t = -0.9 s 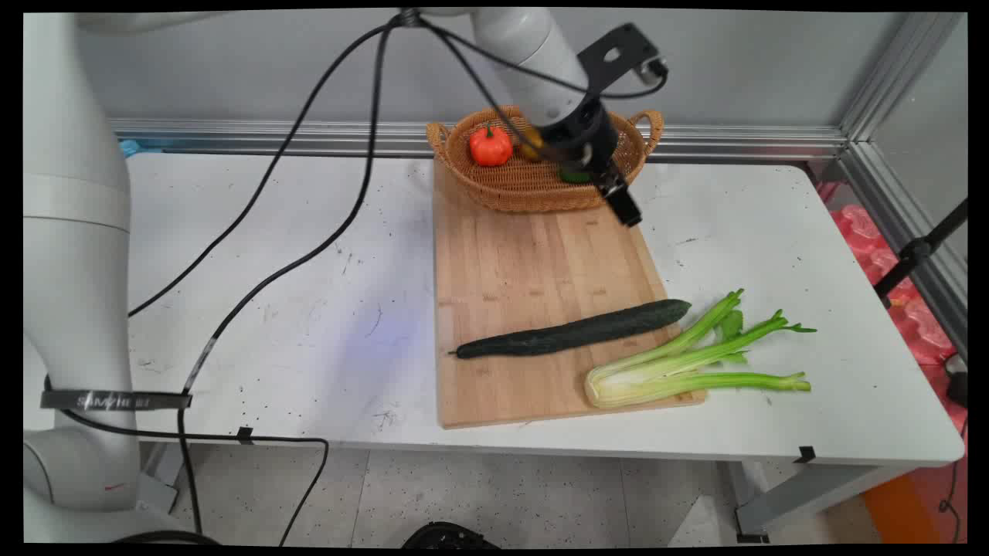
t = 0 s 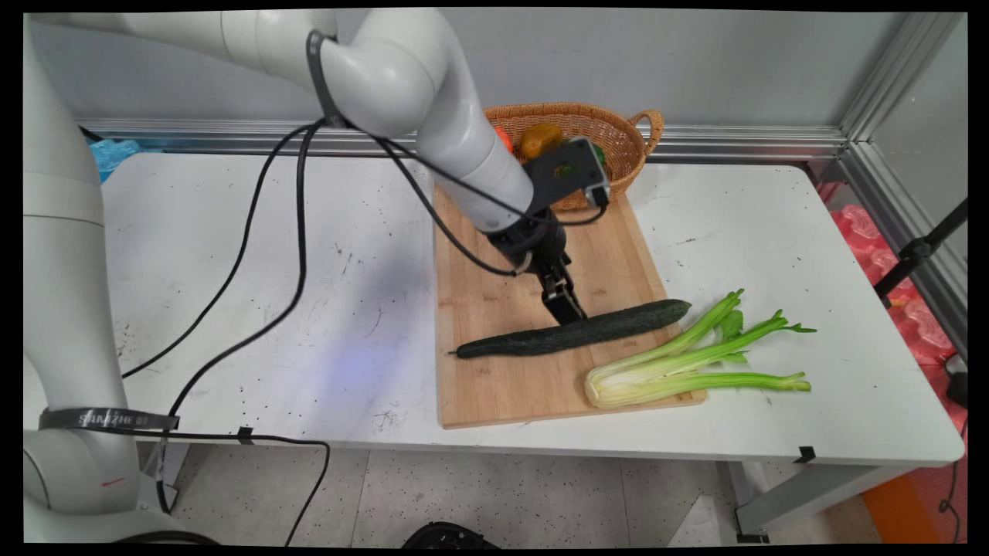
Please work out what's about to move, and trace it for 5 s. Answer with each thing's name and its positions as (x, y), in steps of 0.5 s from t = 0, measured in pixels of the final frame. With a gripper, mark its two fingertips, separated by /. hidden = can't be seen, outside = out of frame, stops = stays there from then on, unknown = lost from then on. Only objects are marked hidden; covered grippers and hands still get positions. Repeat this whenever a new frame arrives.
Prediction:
long dark green cucumber: (578, 332) (578, 332) (584, 321) (592, 305) (600, 289) (627, 227) (635, 163) (621, 147) (612, 153) (604, 159) (600, 162)
black robot gripper: (576, 327)/(566, 297) (566, 347)/(557, 314) (568, 341)/(561, 311) (577, 323)/(571, 299) (586, 305)/(580, 286) (613, 242)/(607, 226) (620, 178)/(614, 163) (604, 161)/(598, 146) (595, 167)/(590, 151) (587, 171)/(581, 154) (583, 173)/(575, 154)

